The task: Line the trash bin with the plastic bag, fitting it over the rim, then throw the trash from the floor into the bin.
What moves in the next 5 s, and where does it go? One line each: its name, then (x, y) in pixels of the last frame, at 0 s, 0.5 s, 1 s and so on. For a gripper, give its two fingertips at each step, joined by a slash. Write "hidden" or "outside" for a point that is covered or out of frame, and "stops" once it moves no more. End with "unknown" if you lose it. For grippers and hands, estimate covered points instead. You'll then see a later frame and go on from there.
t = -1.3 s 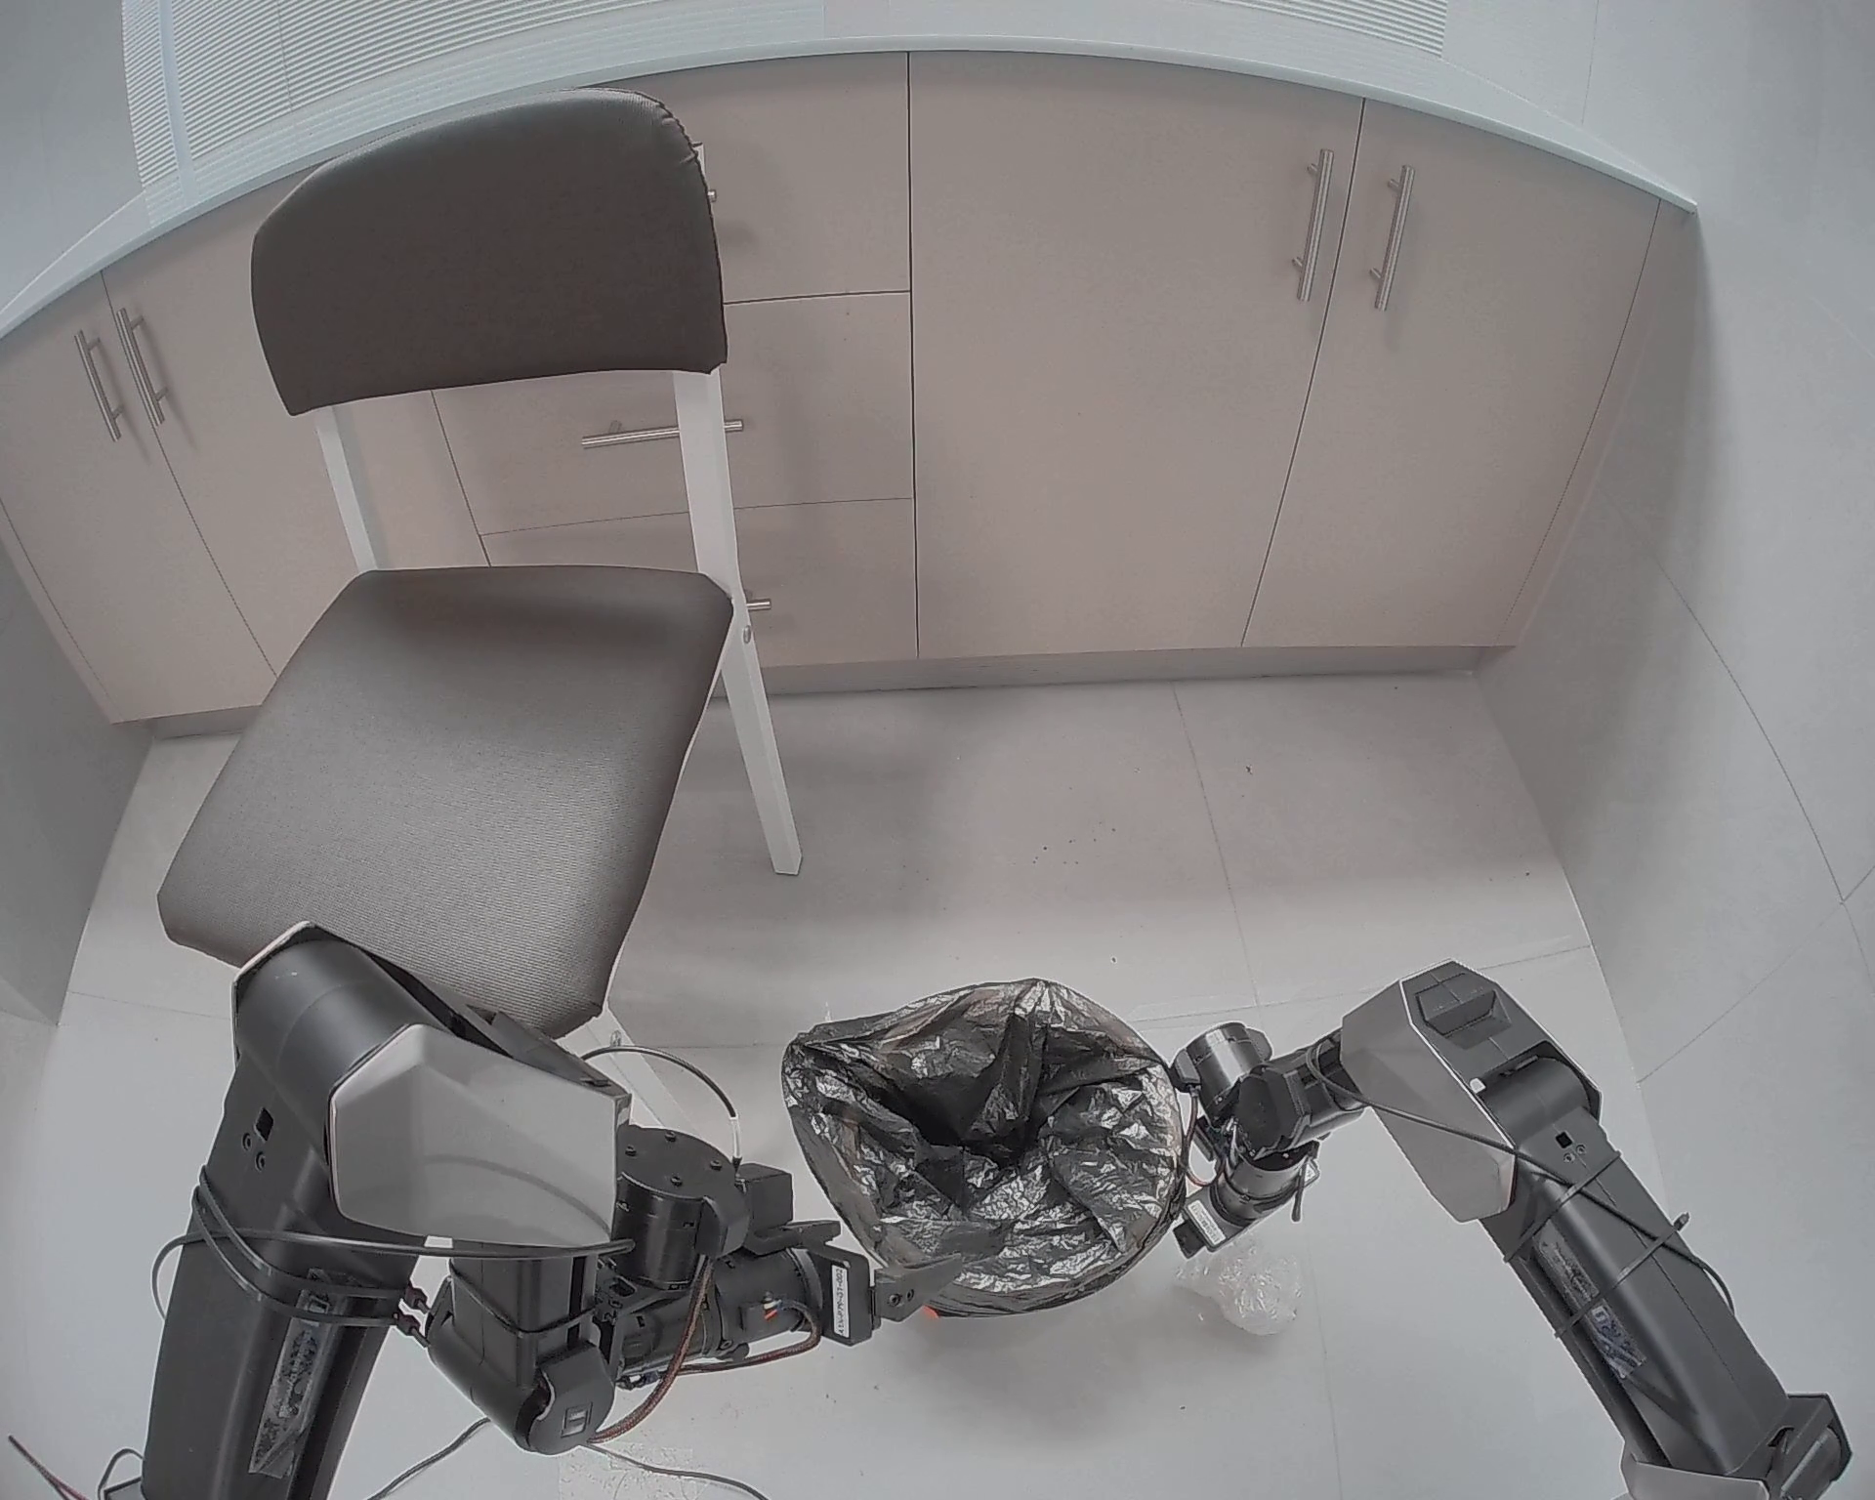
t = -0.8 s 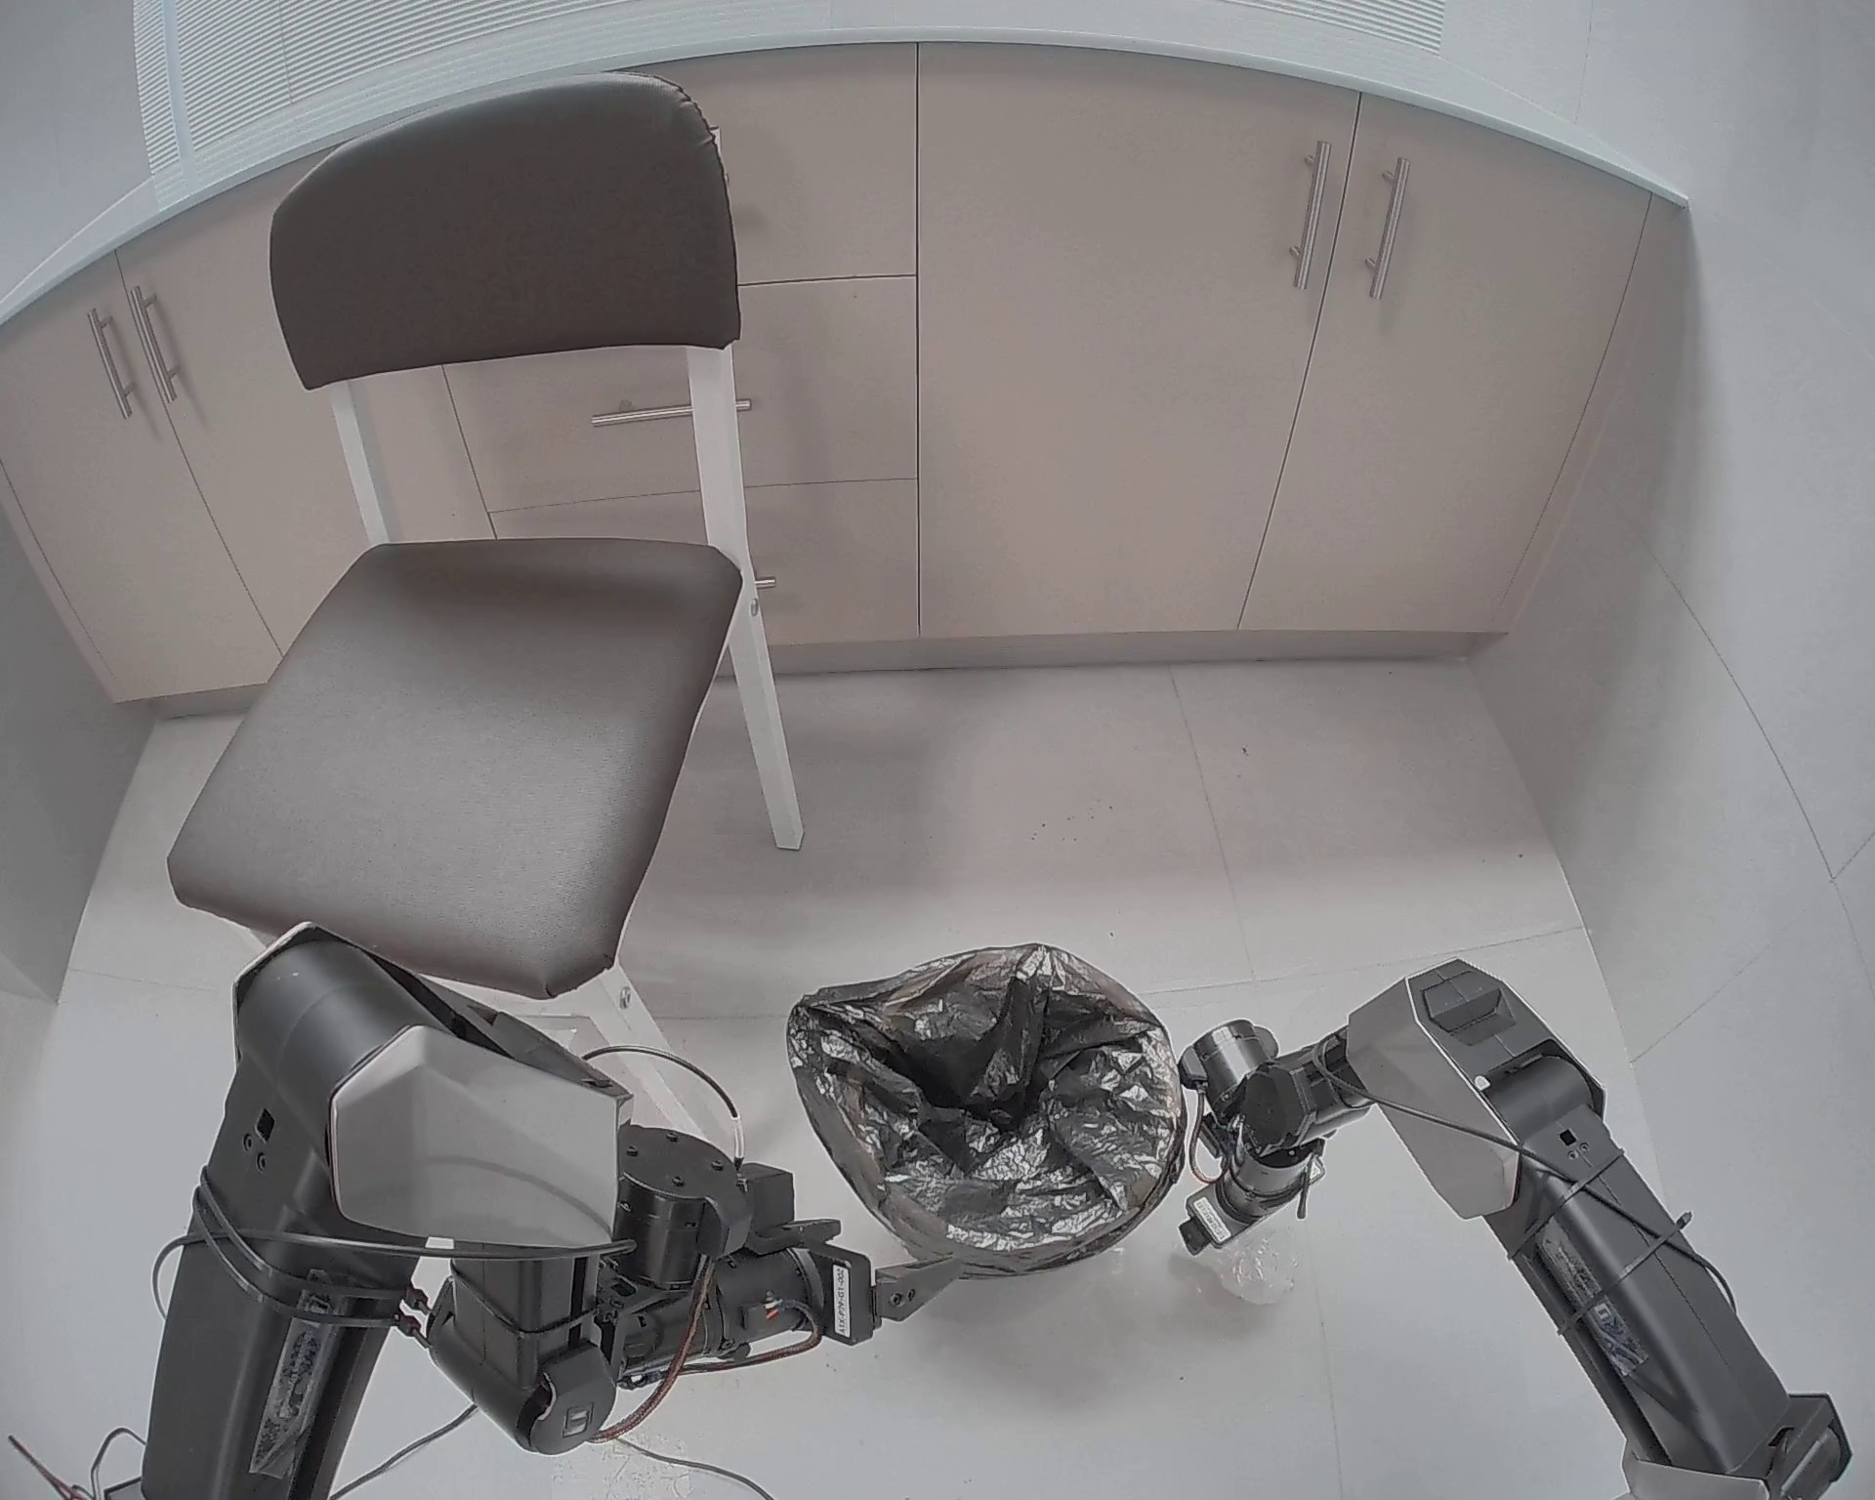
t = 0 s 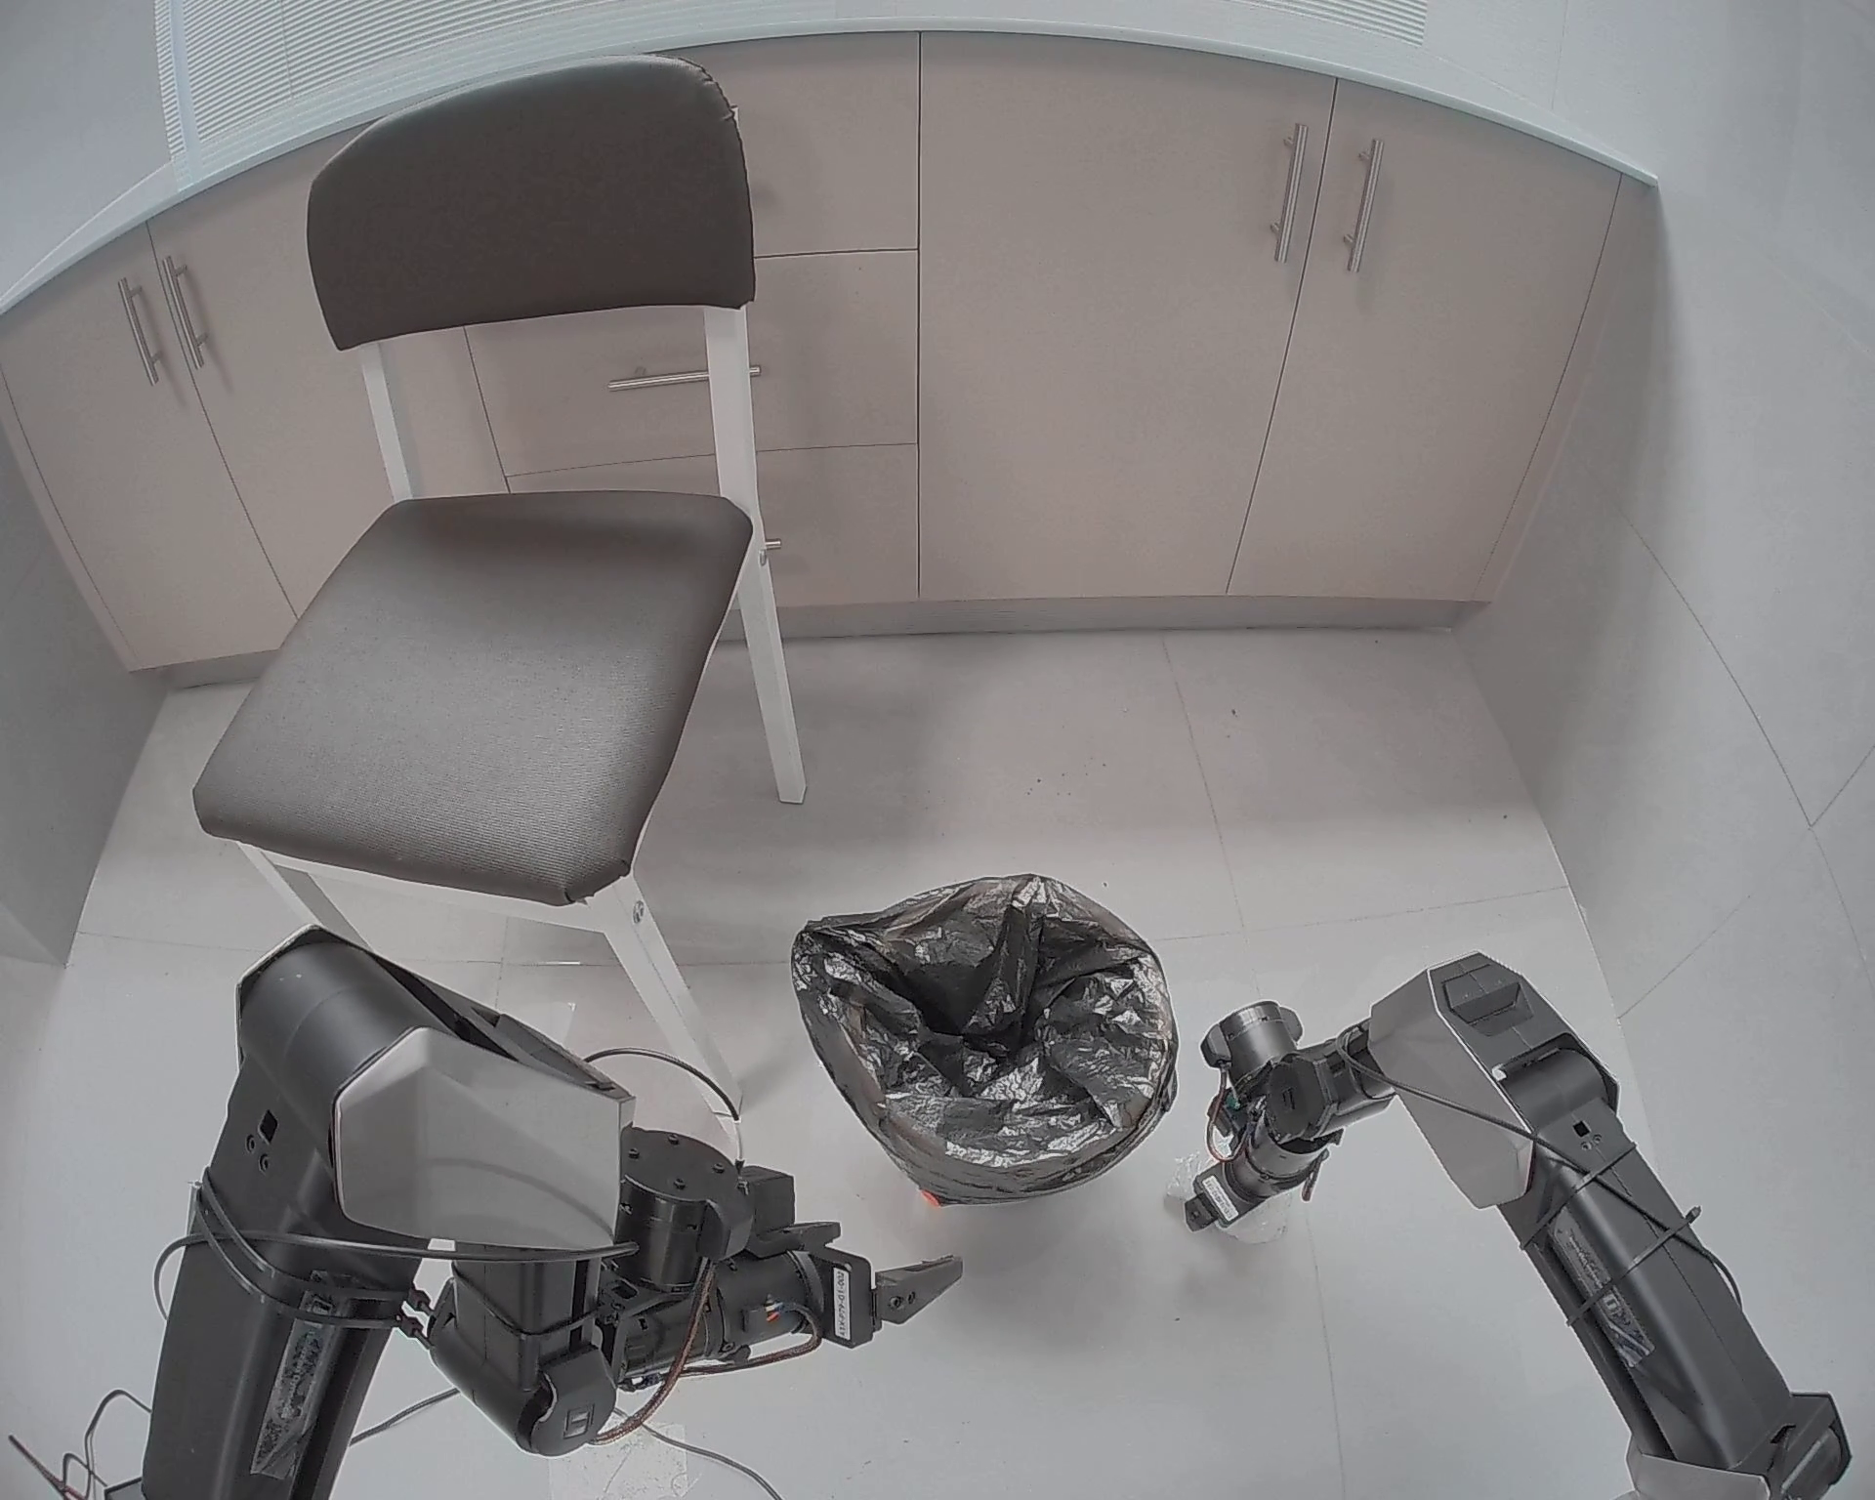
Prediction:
crumpled clear plastic wrap: (1233, 1198) (1228, 1197) (1240, 1221) (1272, 1232) (1292, 1125) (1285, 968) (1184, 902) (1093, 953) (1008, 1028) (1010, 1060) (1007, 1078)
robot's right gripper: (1202, 1218)/(1287, 1162) (1238, 1194)/(1249, 1187) (1250, 1192)/(1260, 1185) (1296, 1250)/(1306, 1242) (1312, 1131)/(1322, 1123) (1316, 965)/(1327, 955) (1224, 891)/(1236, 879) (1067, 993)/(1078, 980) (1040, 1029)/(1051, 1016) (1041, 1031)/(1051, 1018) (994, 1067)/(1087, 957)

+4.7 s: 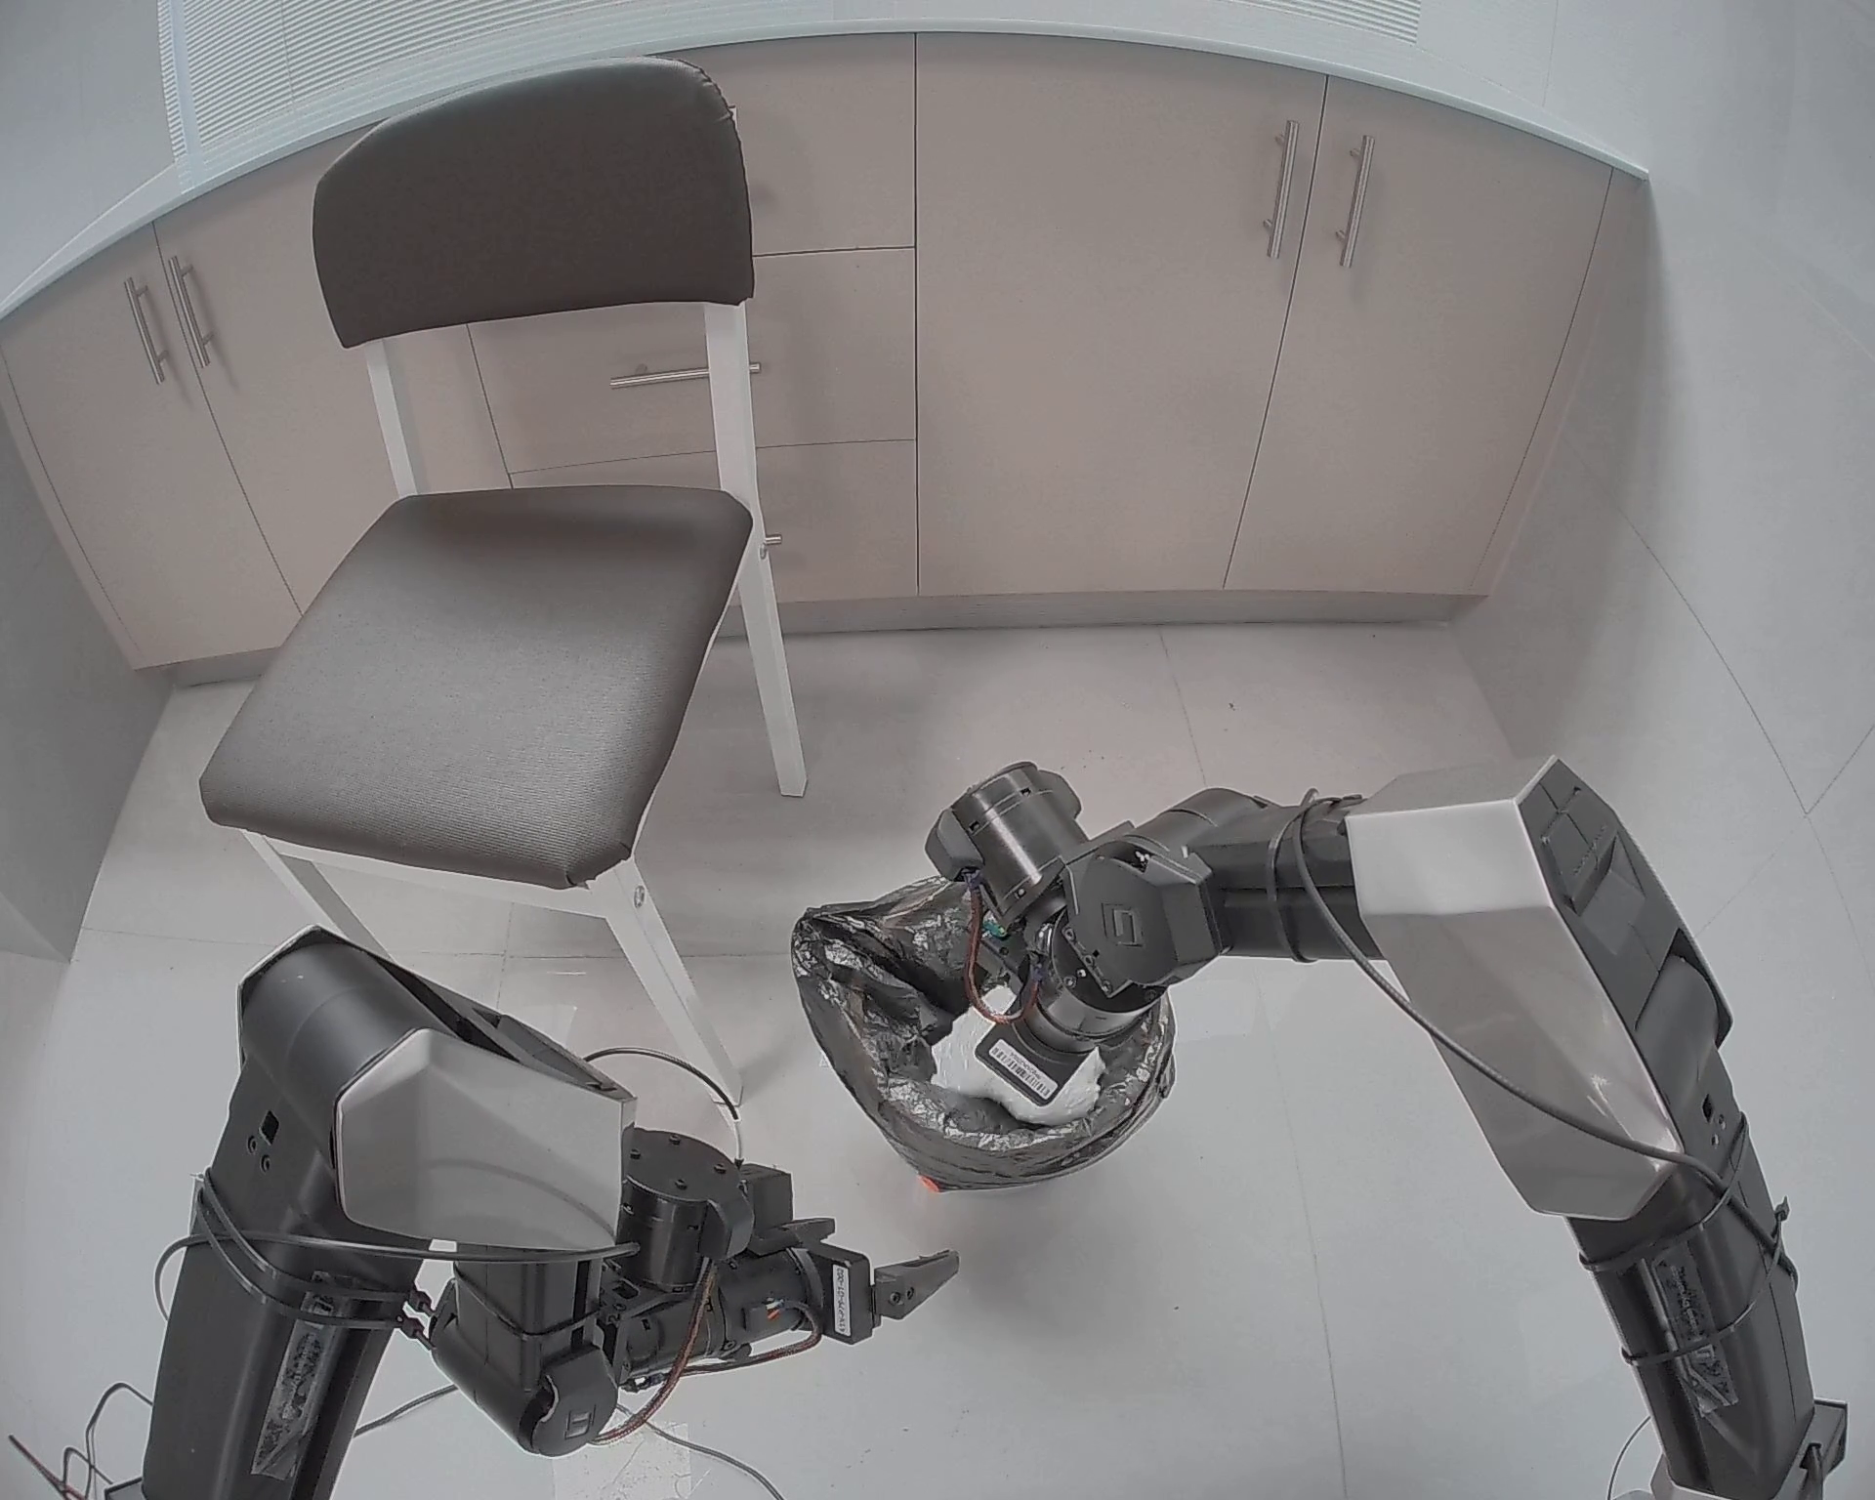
robot's left gripper: (834, 1227)/(952, 1258) (834, 1227)/(952, 1258) (809, 1156)/(934, 1185) (607, 994)/(760, 1053) (265, 1015)/(410, 1090) (46, 1131)/(164, 1191) (41, 1273)/(155, 1303) (82, 1255)/(215, 1326) stops
robot's right gripper: (1027, 1047)/(1067, 999) (1006, 1052)/(1100, 941) (1132, 908)/(1231, 770) (1470, 790)/(1563, 619) (1865, 716)/outside outside outside outside (1850, 1198)/outside (1756, 1269)/(1854, 1202) (1756, 1269)/(1853, 1203)

